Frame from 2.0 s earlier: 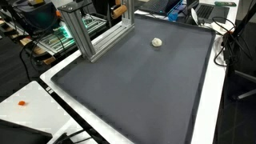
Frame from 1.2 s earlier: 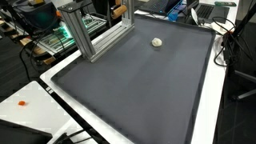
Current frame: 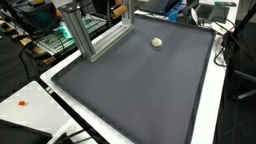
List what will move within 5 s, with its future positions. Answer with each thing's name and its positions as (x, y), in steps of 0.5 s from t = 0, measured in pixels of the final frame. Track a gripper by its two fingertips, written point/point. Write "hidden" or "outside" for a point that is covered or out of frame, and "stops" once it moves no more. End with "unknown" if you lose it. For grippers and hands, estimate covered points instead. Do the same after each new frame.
wooden dough roller: (118, 8) (118, 8) (118, 8) (118, 8) (119, 8) (119, 8) (122, 7) (131, 5) (140, 7) (147, 12) (155, 17)

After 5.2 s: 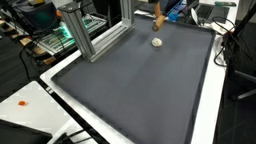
wooden dough roller: (158, 19) (158, 22) (159, 27) (159, 32) (157, 34) (153, 35) (152, 35) (153, 36) (157, 36) (158, 36) (160, 34)
gripper: outside (156, 2)/outside (157, 10)/(161, 5) (158, 16)/(162, 11) (156, 19)/(159, 14) (153, 19)/(156, 15) (152, 20)/(156, 16) (154, 21)/(157, 16) (159, 21)/(161, 16) (160, 21)/(163, 16) (162, 19)/(165, 14)

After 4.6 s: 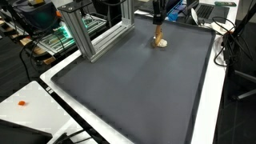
white dough: (161, 43) (162, 43) (164, 43) (166, 44) (168, 45) (172, 46) stops
wooden dough roller: (158, 36) (161, 34) (162, 35) (164, 36) (166, 37) (171, 38) (176, 37) (177, 39) (178, 42) (176, 41) (173, 40)
gripper: (160, 21)/(163, 16) (162, 19)/(165, 14) (161, 21)/(165, 16) (164, 21)/(168, 16) (167, 21)/(171, 17) (171, 22)/(175, 17) (177, 19)/(180, 14) (177, 22)/(180, 17) (168, 27)/(172, 23) (164, 28)/(168, 24) (162, 26)/(165, 22)

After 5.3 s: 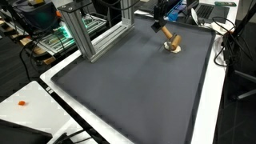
wooden dough roller: (172, 39) (169, 39) (166, 39) (164, 38) (161, 38) (161, 37) (167, 35) (172, 37) (172, 39) (174, 40) (175, 41)
gripper: (157, 26)/(160, 23) (155, 26)/(158, 22) (153, 24)/(156, 21) (151, 24)/(154, 21) (151, 23)/(154, 20) (161, 19)/(164, 16) (167, 17)/(169, 14) (171, 20)/(174, 16) (174, 22)/(177, 18) (176, 23)/(180, 19) (174, 24)/(177, 20)

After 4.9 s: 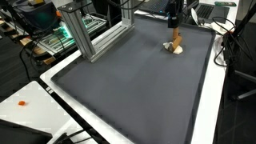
wooden dough roller: (175, 40) (173, 41) (170, 42) (166, 42) (163, 42) (159, 42) (164, 42) (168, 43) (172, 44) (169, 43) (162, 41)
gripper: (175, 24)/(179, 20) (165, 25)/(168, 21) (158, 28)/(161, 24) (152, 29)/(155, 26) (148, 29)/(151, 26) (145, 28)/(149, 25) (152, 28)/(155, 24) (155, 30)/(159, 27) (157, 31)/(161, 27) (155, 30)/(159, 26) (150, 27)/(154, 24)

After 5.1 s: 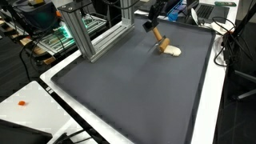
wooden dough roller: (161, 41) (159, 41) (164, 42) (169, 44) (171, 44) (169, 42) (168, 38) (163, 33) (159, 27) (152, 16) (146, 9)
gripper: (149, 26)/(153, 23) (147, 25)/(151, 22) (153, 26)/(157, 23) (157, 30)/(161, 26) (157, 30)/(162, 26) (154, 28)/(160, 24) (158, 23)/(165, 19) (159, 21)/(167, 16) (156, 10)/(164, 6) outside outside

